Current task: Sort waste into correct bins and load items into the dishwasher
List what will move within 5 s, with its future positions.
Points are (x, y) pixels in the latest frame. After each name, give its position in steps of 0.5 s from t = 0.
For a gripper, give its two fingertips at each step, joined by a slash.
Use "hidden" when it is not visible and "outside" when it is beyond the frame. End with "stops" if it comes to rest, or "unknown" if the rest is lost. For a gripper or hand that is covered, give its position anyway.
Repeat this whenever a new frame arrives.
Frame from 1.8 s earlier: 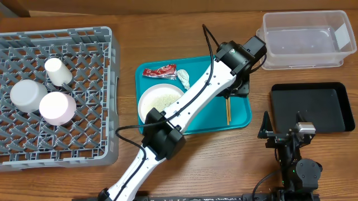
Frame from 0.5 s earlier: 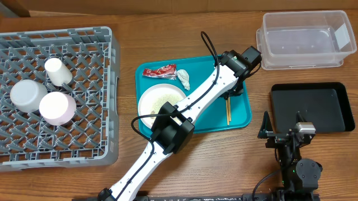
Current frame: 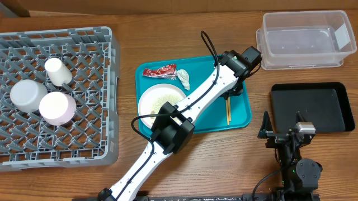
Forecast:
wooden chopstick: (226, 95) (225, 96) (222, 96) (198, 82) (156, 42) (121, 56) (93, 67) hidden hidden hidden hidden
robot's left gripper: (217, 93)/(229, 92) (215, 96)/(227, 95) (221, 95)/(223, 95) (204, 85)/(204, 85) (155, 39)/(155, 39) (104, 52)/(104, 52) (91, 68)/(91, 68) (97, 67)/(98, 67) (99, 66)/(101, 66) (102, 61)/(117, 60) (190, 45)/(208, 46)

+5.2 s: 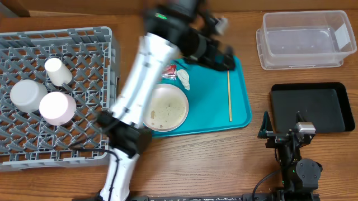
wooden chopstick: (229, 92) (229, 92) (229, 92) (227, 93) hidden hidden (103, 53) (99, 66) hidden hidden hidden
robot's left gripper: (211, 66)/(237, 71) (224, 87)/(247, 87) (219, 90)/(238, 89) (223, 96)/(232, 95) (218, 91)/(218, 91) (129, 39)/(130, 39) (87, 60)/(87, 60) (99, 69)/(99, 69) (89, 75)/(106, 73) (87, 64)/(113, 56) (152, 35)/(172, 30)

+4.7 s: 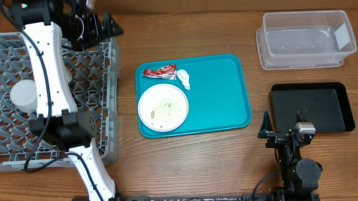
robot's left gripper: (104, 40)/(125, 29) (185, 46)/(207, 48) (146, 49)/(179, 52) (76, 48)/(108, 38) (64, 50)/(96, 39) stops
robot's right gripper: (266, 112)/(297, 112) (266, 112)/(297, 112) (266, 112)/(297, 112) (266, 112)/(297, 112) (266, 112)/(297, 112) (245, 127)/(247, 121) (272, 103)/(267, 105) (209, 61)/(234, 67) (182, 62)/(207, 62) (181, 70)/(198, 71) (178, 75)/(192, 75)

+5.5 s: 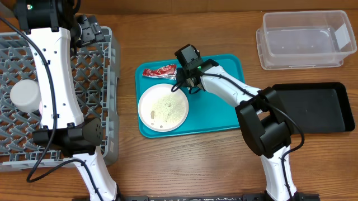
crumpled white tissue: (185, 79) hidden hidden hidden (280, 45) stops
red snack wrapper: (161, 72) (161, 72) (161, 72) (161, 72) (161, 72) (161, 72) (161, 72) (158, 73) hidden hidden (293, 44)
robot's right gripper: (184, 80)/(189, 80) (216, 48)/(217, 48) (304, 0)/(308, 3) (285, 9)/(307, 24) (199, 35)/(223, 33) (155, 64)/(176, 51) (147, 81)/(160, 65) (149, 82)/(160, 69) (163, 66)/(163, 66) outside (297, 3)/(323, 14)

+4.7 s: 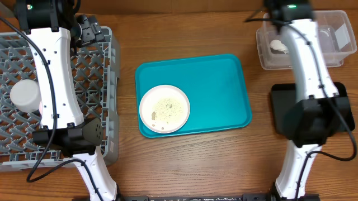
white plate with food crumbs: (164, 109) (164, 109) (164, 109) (164, 109) (164, 109) (164, 109) (164, 109) (164, 109) (164, 109) (166, 109) (178, 108)
robot's right gripper: outside (292, 11)/(316, 23) outside (302, 52)/(330, 72) (249, 83)/(255, 85) (197, 100)/(197, 100) (192, 107)/(192, 107) (187, 106)/(187, 106) (188, 109)/(188, 109) (187, 110)/(187, 110) (200, 111)/(200, 111)

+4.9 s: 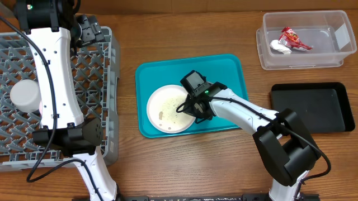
white plate with food crumbs: (172, 109) (205, 106) (210, 105) (210, 105) (209, 105) (208, 105) (207, 106) (208, 106) (212, 103) (221, 98) (229, 93)
robot's right gripper: (195, 111)/(195, 111) (228, 102)/(228, 102) (229, 85)/(229, 85) (167, 103)/(193, 98) (177, 104)/(189, 102) (175, 114)/(185, 112) (182, 115)/(188, 114) (185, 112)/(186, 112) (189, 109)/(189, 109) (197, 106)/(197, 106) (202, 99)/(202, 99)

